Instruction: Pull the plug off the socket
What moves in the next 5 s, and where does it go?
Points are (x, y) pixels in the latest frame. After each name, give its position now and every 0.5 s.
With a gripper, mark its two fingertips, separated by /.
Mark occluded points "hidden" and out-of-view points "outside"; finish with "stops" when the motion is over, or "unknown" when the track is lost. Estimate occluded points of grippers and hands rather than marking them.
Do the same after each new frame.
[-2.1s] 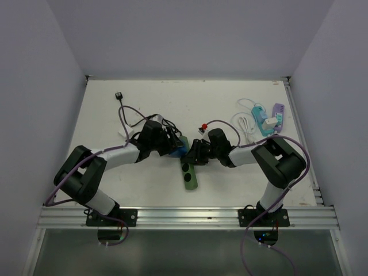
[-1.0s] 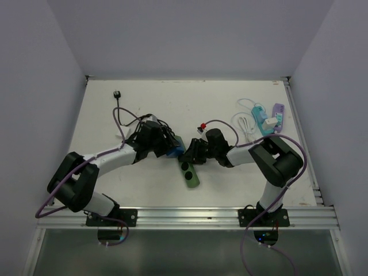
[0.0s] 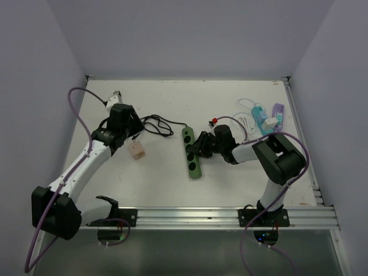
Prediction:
green power strip: (191, 152) (191, 152) (191, 152) (184, 147) (168, 137) (148, 123) stops
teal power strip: (262, 121) (262, 121) (262, 121) (262, 121) (262, 121) (262, 121) (262, 121) hidden (262, 121) (259, 122) (256, 124)
robot's left gripper: (129, 129)/(141, 123) (110, 153)/(120, 145) (113, 152)/(126, 143) (109, 138)/(125, 127) (97, 135)/(117, 126) stops
robot's right gripper: (189, 152)/(193, 154) (189, 152)/(192, 154) (189, 152)/(192, 154) (184, 151)/(189, 152) (163, 135)/(167, 136) (140, 119)/(149, 122) (167, 115)/(183, 116) (244, 123)/(262, 130) (261, 137)/(276, 147) (258, 142)/(258, 142) (224, 143)/(224, 143)

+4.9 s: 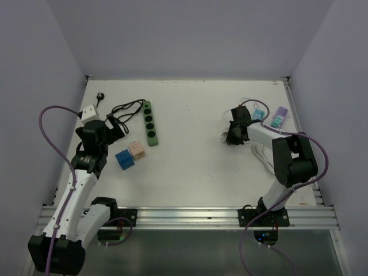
teal power strip: (255, 124) (256, 125) (256, 125) (247, 126) (224, 132) (185, 152) (184, 153) (185, 153) (187, 154) stops
robot's left gripper: (98, 135)/(118, 127) (98, 135)/(118, 127) (98, 135)/(118, 127) (98, 135)/(118, 127) (99, 135)/(119, 127) (109, 134)/(129, 128) (133, 145)/(149, 141) (155, 153)/(170, 148) (168, 155)/(182, 151) (173, 153)/(185, 149) (180, 151)/(187, 149)
robot's right gripper: (228, 143)/(228, 143) (226, 134)/(238, 137) (244, 127)/(261, 134) (246, 130)/(257, 134) (216, 140)/(227, 140) (189, 164)/(198, 158) (186, 167)/(199, 159) (187, 161)/(201, 153) (186, 158)/(198, 151) stops

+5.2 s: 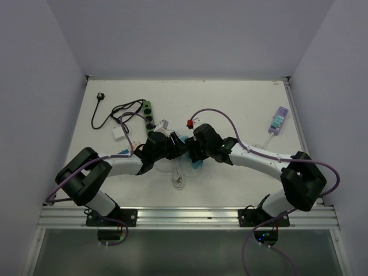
robot's left gripper: (183, 151)/(190, 149) (182, 153)/(189, 150) (180, 154)/(188, 151) (175, 158)/(187, 154) (171, 159)/(186, 155) (178, 151)/(196, 149) (176, 155)/(194, 153) (181, 160)/(200, 157) (183, 168)/(201, 165) (187, 165)/(199, 163) (186, 168)/(197, 168)
robot's right gripper: (190, 156)/(200, 150) (195, 137)/(207, 134) (216, 130)/(227, 131) (210, 119)/(221, 123) (213, 113)/(230, 117) (218, 139)/(232, 143) (210, 149)/(223, 152) (209, 152)/(221, 155) (212, 150)/(224, 152) (213, 150)/(225, 153) (208, 153)/(219, 156)

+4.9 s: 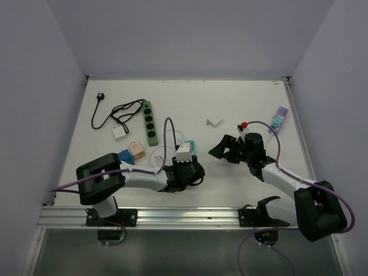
teal power strip: (190, 157) (194, 160) (194, 159) (194, 160) (199, 160) (200, 161) (202, 160) (206, 157) (211, 156) stops
light blue charger plug: hidden (191, 154) (190, 154) (189, 156) (194, 155) (196, 157) (192, 156) (184, 145) (176, 88) (176, 69) (186, 97)
robot's left gripper: (186, 168)/(197, 168) (189, 170)/(199, 170) (188, 169)/(198, 170) (184, 167)/(199, 166) (179, 158)/(194, 156) (187, 159)/(197, 158) (190, 159)/(195, 158) (181, 153)/(186, 151) (173, 89)/(179, 88) (173, 63)/(179, 63) (190, 104)/(194, 104)
robot's right gripper: (209, 152)/(221, 155) (195, 158)/(205, 161) (193, 160)/(197, 162) (194, 161)/(198, 163) (199, 161)/(203, 162) (200, 161)/(205, 162) (201, 161)/(206, 162) (205, 157)/(211, 158) (210, 156)/(215, 157) stops

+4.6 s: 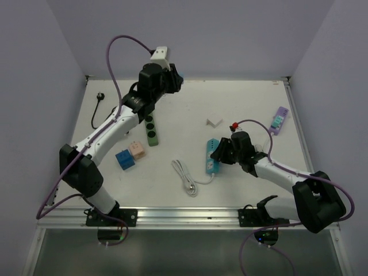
green power strip: (150, 123) (150, 123) (150, 123) (150, 123) (150, 123) (149, 123) (143, 124) (139, 124) stops
pink cube adapter: (137, 150) (137, 150) (137, 150) (137, 150) (137, 150) (136, 149) (128, 149) (122, 149) stops
teal power strip: (213, 156) (211, 157) (208, 159) (198, 161) (191, 163) (174, 156) (156, 147) (150, 144) stops
light blue charger plug: (179, 79) (189, 104) (197, 124) (196, 125) (195, 125) (195, 125) (195, 125) hidden (195, 125) stops
purple power strip: (278, 121) (278, 121) (278, 121) (278, 121) (278, 121) (278, 121) (278, 121) (278, 121) (278, 121) (278, 121) (271, 125)
robot's left gripper: (176, 79)/(182, 79) (193, 109)/(198, 109) (193, 123)/(206, 123) (174, 106)/(192, 105) (128, 119)/(149, 118) (103, 126)/(125, 120) (97, 128)/(119, 120) (96, 128)/(118, 120) (97, 127)/(119, 120) stops
robot's right gripper: (212, 156)/(217, 157) (211, 157)/(216, 158) (207, 158)/(212, 159) (199, 161)/(203, 161) (195, 164)/(197, 164) (172, 160)/(176, 161) (151, 144)/(155, 145) (160, 138)/(176, 138) (237, 120)/(256, 128) (252, 138)/(268, 148) (243, 146)/(249, 149)

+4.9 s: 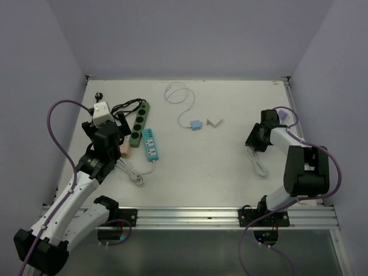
purple power strip: (277, 123) (236, 135) (195, 146) (194, 145) stops
robot's left gripper: (99, 127)/(121, 120) (100, 127)/(122, 120) (104, 127)/(126, 121) (124, 130)/(145, 127) (173, 139)/(192, 142) (178, 147)/(197, 149) (171, 153)/(190, 155) (175, 150)/(193, 152) (182, 146)/(198, 148) (189, 151)/(194, 151) (185, 149)/(191, 150)
robot's right gripper: (246, 145)/(253, 149) (201, 161)/(208, 161) (181, 191)/(191, 186) (178, 171)/(194, 164) (212, 152)/(228, 156) (205, 136)/(218, 141) (188, 129)/(203, 132) (189, 135)/(202, 137) (191, 136)/(201, 137) stops

